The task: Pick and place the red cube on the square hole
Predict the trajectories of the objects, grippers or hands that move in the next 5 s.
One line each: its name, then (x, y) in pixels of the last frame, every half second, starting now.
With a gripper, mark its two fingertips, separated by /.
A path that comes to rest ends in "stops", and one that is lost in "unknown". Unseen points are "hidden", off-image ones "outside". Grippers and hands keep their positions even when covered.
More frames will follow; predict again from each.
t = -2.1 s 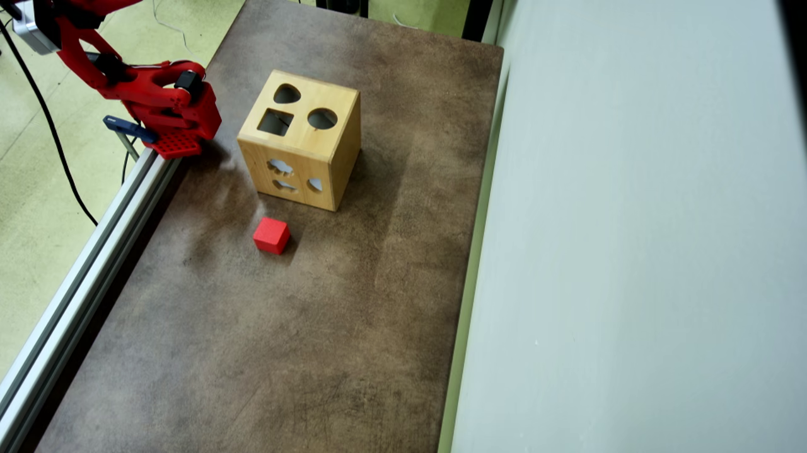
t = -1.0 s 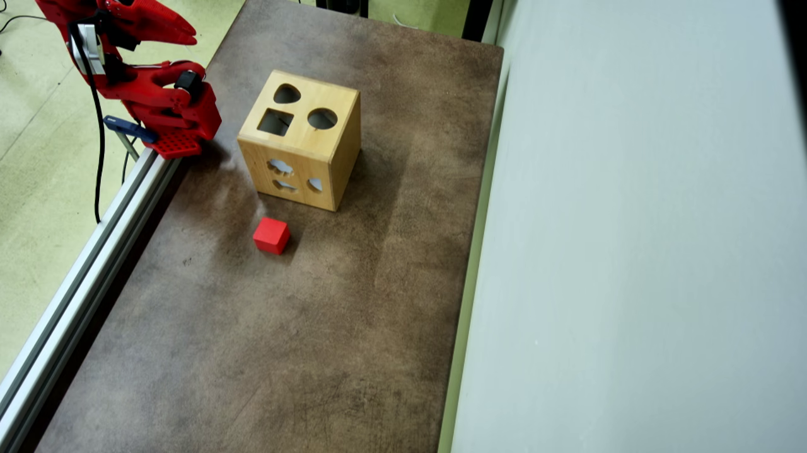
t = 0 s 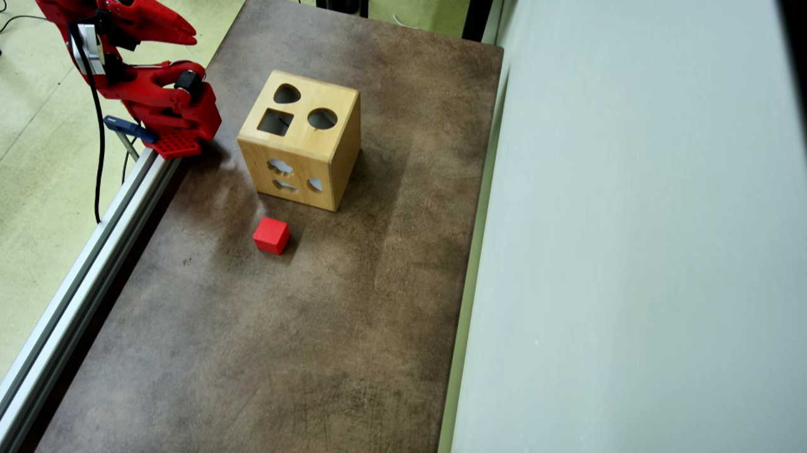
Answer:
gripper: (201, 44)/(201, 40) (201, 44)/(201, 40) (209, 49)/(210, 45) (238, 80)/(241, 80) (227, 158)/(233, 158) (242, 197)/(249, 198) (231, 207)/(238, 208) (230, 210)/(278, 222) (230, 214)/(284, 230) (237, 227)/(289, 242) (245, 226)/(291, 237)

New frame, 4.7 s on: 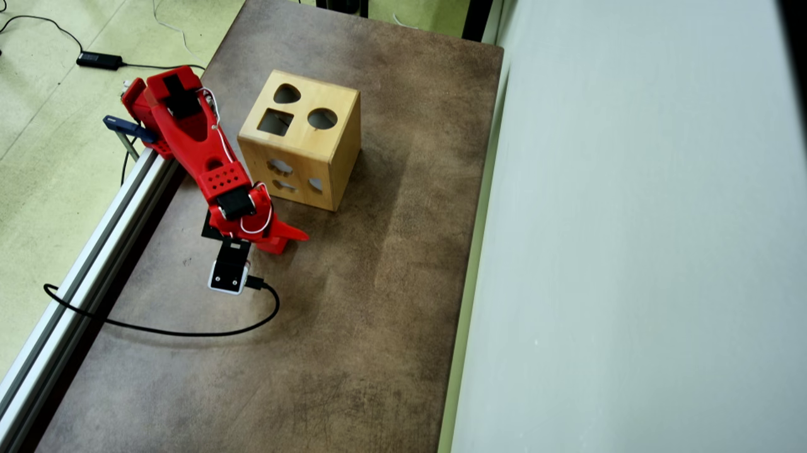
red cube: (271, 237) (271, 237) (271, 237) (271, 237) (271, 237) (271, 237) (270, 236) (268, 235) (259, 210) (228, 134) (235, 61)
gripper: (238, 229)/(290, 244) (245, 228)/(287, 238) (251, 239)/(291, 248) (252, 238)/(293, 246) (250, 233)/(290, 242) (250, 233)/(283, 241) (250, 233)/(270, 238) (250, 233)/(267, 237) (251, 226)/(270, 228) (212, 137)/(224, 132) (228, 77)/(239, 70)

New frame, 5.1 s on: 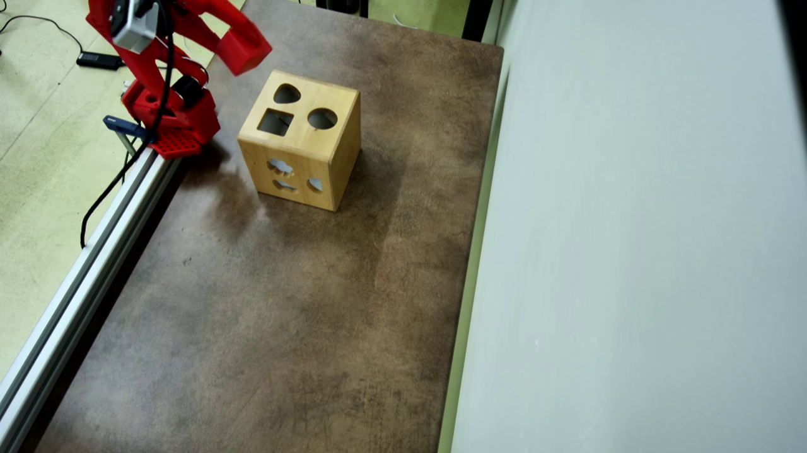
red cube: (242, 50) (267, 53) (266, 70) (266, 70) (270, 79) (269, 103) (269, 111) (271, 113) stops
gripper: (240, 67)/(252, 58) (262, 63)/(276, 58) (259, 79)/(275, 76) (258, 79)/(274, 77) (260, 82)/(277, 80) (260, 106)/(276, 110) (257, 111)/(274, 116) (258, 114)/(274, 120) (261, 109)/(279, 113) (262, 111)/(279, 117) (262, 115)/(280, 121)

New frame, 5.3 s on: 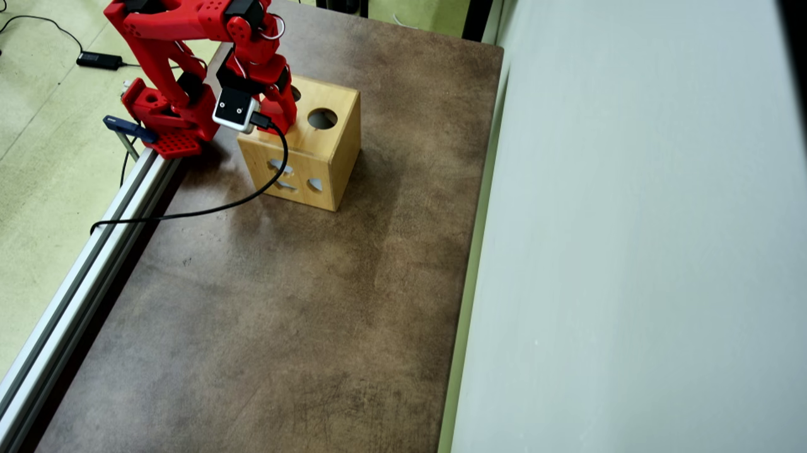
gripper: (262, 115)/(280, 121) (262, 115)/(280, 121) (262, 115)/(280, 121) (262, 115)/(280, 121) (247, 93)/(319, 109) (242, 88)/(320, 104) (238, 82)/(314, 90) (221, 65)/(281, 47) stops

